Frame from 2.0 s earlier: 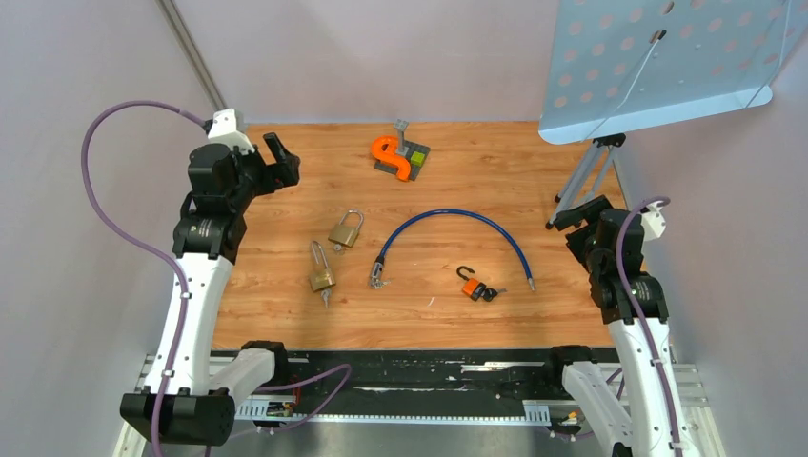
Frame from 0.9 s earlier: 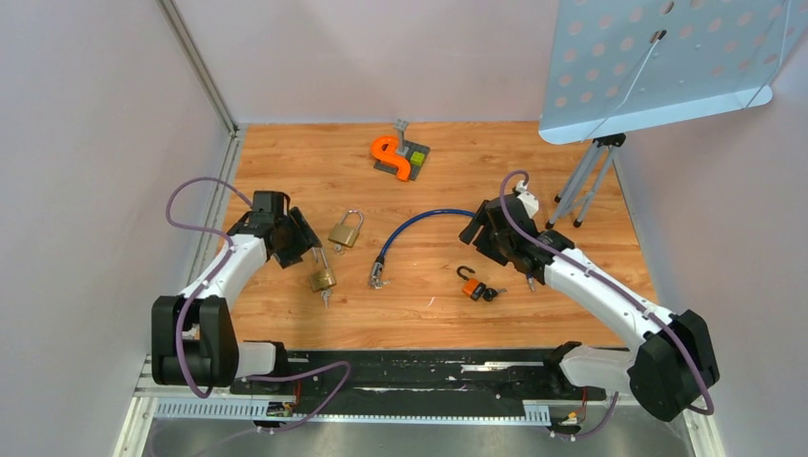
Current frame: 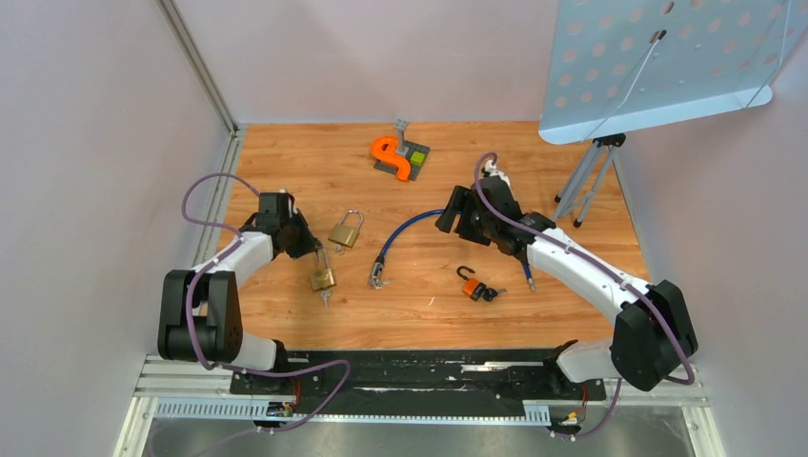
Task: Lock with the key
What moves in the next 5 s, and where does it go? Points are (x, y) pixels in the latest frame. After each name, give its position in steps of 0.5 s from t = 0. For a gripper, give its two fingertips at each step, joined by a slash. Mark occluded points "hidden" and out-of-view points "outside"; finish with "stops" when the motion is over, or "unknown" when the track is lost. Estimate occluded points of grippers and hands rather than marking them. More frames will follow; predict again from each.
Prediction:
long-shackle brass padlock: (321, 270) (331, 263) (338, 258) (339, 253) (342, 247) (352, 235) (369, 204) (381, 171) (382, 140) (380, 136) (375, 144)
robot's left gripper: (319, 246)/(319, 246) (324, 232)/(324, 232) (338, 233)/(338, 233) (340, 229)/(340, 229) (341, 225)/(341, 225) (320, 205)/(343, 205) (324, 170)/(345, 178) (339, 169)/(353, 178) (359, 150)/(378, 174) (362, 139)/(378, 155) (371, 147)/(376, 153)
robot's right gripper: (437, 224)/(462, 232) (402, 223)/(424, 223) (360, 247)/(369, 241) (344, 241)/(353, 238) (337, 232)/(340, 231) (350, 228)/(351, 227) (369, 181)/(371, 180) (379, 148)/(380, 147) (385, 119)/(387, 120) stops

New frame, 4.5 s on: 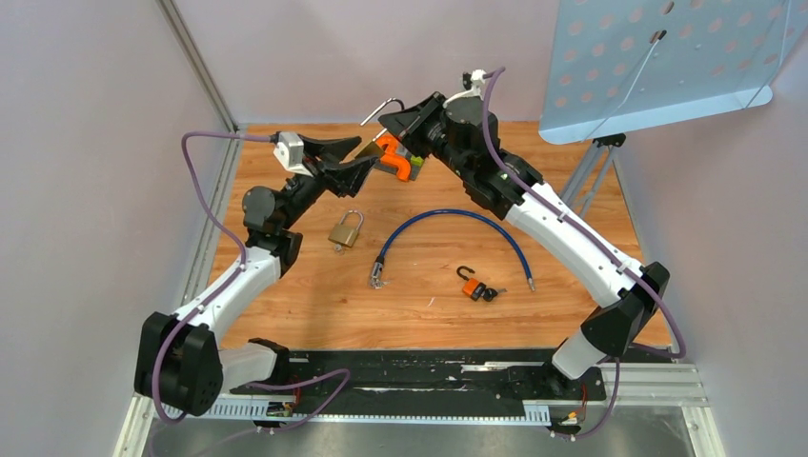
long-shackle brass padlock: (380, 136) (375, 144) (370, 152) (367, 163) (373, 195) (377, 217) (378, 231) (379, 235) (380, 232) (379, 233) (377, 239)
robot's left gripper: (362, 139)/(378, 155) (370, 146)/(376, 153) (376, 152)/(379, 155) (365, 168)/(368, 170) (367, 198)/(369, 201) (370, 222)/(370, 226) (370, 233)/(369, 238) (369, 235)/(368, 240) (370, 232)/(369, 237) (373, 233)/(373, 238) (383, 227)/(383, 233)
robot's right gripper: (383, 118)/(384, 120) (379, 119)/(381, 121) (380, 116)/(402, 142) (412, 165)/(433, 155) (399, 210)/(416, 185) (403, 242)/(408, 227) (410, 254)/(415, 232) (408, 248)/(411, 236) (407, 244)/(407, 243) (401, 243)/(402, 241) (387, 261)/(388, 260)

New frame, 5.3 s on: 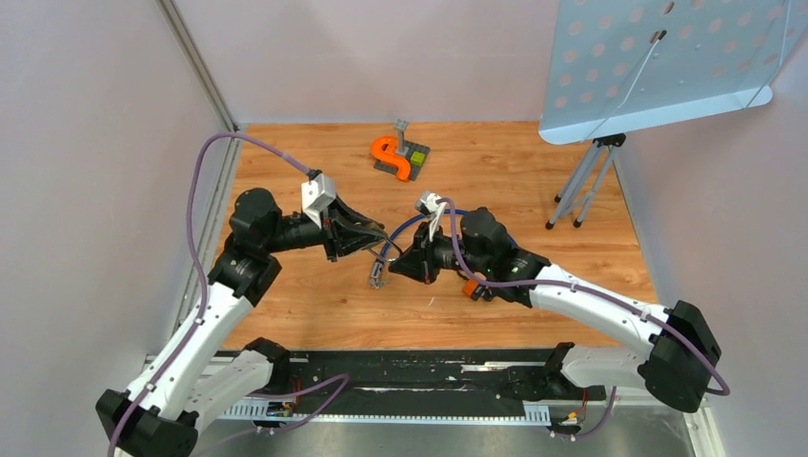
long-shackle brass padlock: (376, 242) (380, 229) (383, 216) (384, 211) (385, 208) (388, 219) (392, 230) (393, 233) (395, 238) stops
robot's left gripper: (385, 231)/(386, 236) (378, 205)/(381, 209) (377, 195)/(380, 197) (378, 180)/(379, 182) (379, 185)/(381, 187) (370, 185)/(380, 194) (383, 207)/(394, 225) (387, 214)/(395, 240) (391, 231)/(391, 245) (393, 230)/(393, 248) (393, 237)/(393, 245)
robot's right gripper: (387, 268)/(388, 266) (401, 235)/(407, 230) (405, 222)/(421, 211) (401, 223)/(404, 217) (401, 220)/(402, 217) (405, 224)/(405, 222) (410, 233)/(411, 232) (418, 241)/(419, 240) (418, 239)/(418, 237) stops

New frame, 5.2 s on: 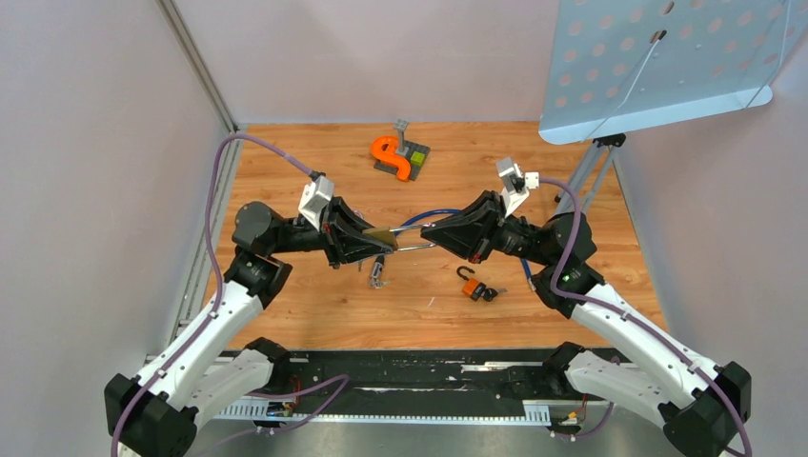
long-shackle brass padlock: (398, 239) (396, 237) (393, 234) (393, 225) (395, 214) (397, 211) (399, 211) (400, 213) (400, 224) (399, 235) (397, 237)
robot's left gripper: (393, 241)/(393, 245) (395, 244)/(394, 248) (392, 240)/(392, 245) (393, 233)/(393, 238) (402, 219)/(402, 224) (404, 217)/(403, 222) (407, 213)/(406, 218) (405, 214)/(405, 220) (396, 231)/(397, 236) (392, 240)/(392, 245) (391, 246)/(391, 251)
robot's right gripper: (421, 232)/(421, 230) (420, 231)/(420, 229) (407, 226)/(407, 223) (401, 217)/(401, 215) (404, 202)/(404, 200) (403, 199)/(404, 198) (404, 194)/(405, 192) (402, 204)/(404, 200) (406, 261)/(417, 241) (423, 255)/(432, 238) (421, 244)/(422, 242)

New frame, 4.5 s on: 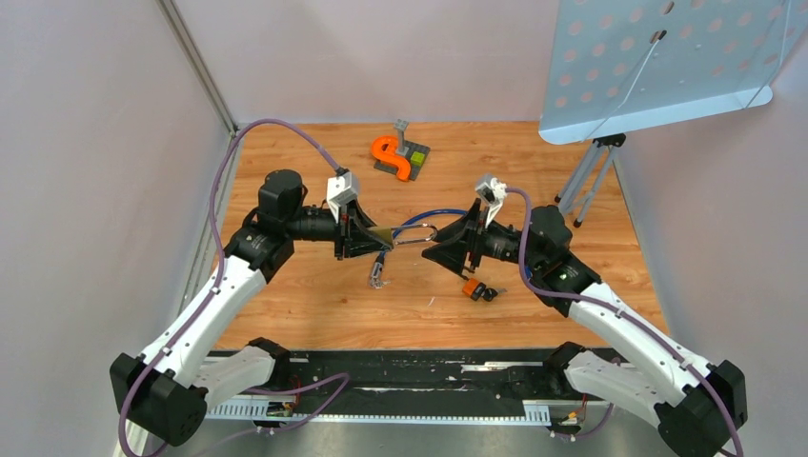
long-shackle brass padlock: (399, 236) (396, 237) (394, 239) (394, 246) (395, 255) (398, 251) (402, 245) (406, 237) (404, 230) stops
robot's left gripper: (392, 241)/(392, 247) (391, 246)/(391, 251) (392, 246)/(393, 251) (395, 254)/(395, 259) (399, 264)/(398, 270) (394, 253)/(394, 258) (395, 216)/(397, 233) (401, 212)/(400, 236) (399, 213)/(395, 237) (399, 222)/(398, 230) (401, 231)/(400, 235)
robot's right gripper: (422, 252)/(429, 237) (420, 245)/(421, 243) (412, 243)/(413, 242) (397, 233)/(398, 231) (393, 245)/(394, 242) (409, 250)/(410, 248) (414, 237)/(415, 236) (420, 232)/(421, 231) (421, 225)/(422, 223) (422, 221)/(423, 219) (428, 220)/(429, 218)

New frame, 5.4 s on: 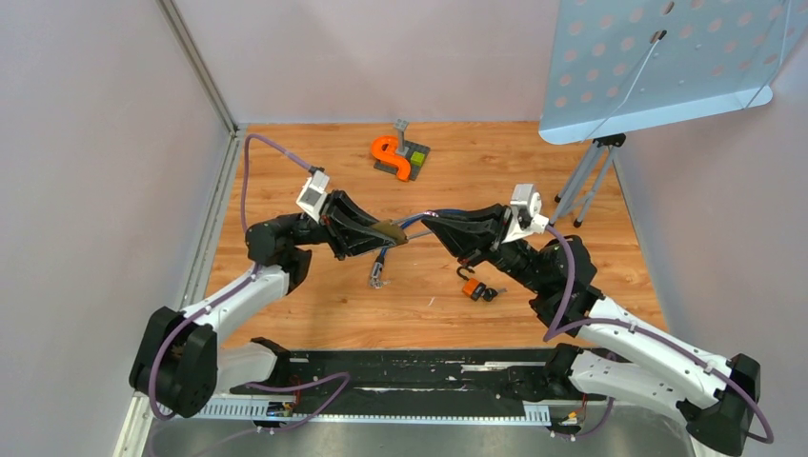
long-shackle brass padlock: (403, 230) (405, 226) (400, 243) (401, 248) (398, 253) (396, 252) (396, 247) (396, 248) (399, 237) (403, 212) (397, 208)
robot's left gripper: (399, 235)/(398, 239) (395, 226)/(396, 231) (390, 247)/(390, 251) (390, 251)/(390, 255) (389, 255)/(389, 260) (390, 258)/(390, 262) (392, 253)/(391, 257) (393, 250)/(392, 255) (402, 248)/(402, 253) (403, 216)/(404, 219) (400, 217)/(401, 220)
robot's right gripper: (420, 219)/(421, 217) (429, 250)/(448, 218) (427, 238)/(435, 222) (425, 255)/(432, 235) (423, 256)/(423, 254) (416, 253)/(416, 251) (411, 244)/(412, 242) (399, 242)/(400, 240) (408, 247)/(416, 231) (404, 242)/(421, 220) (386, 214)/(397, 196)

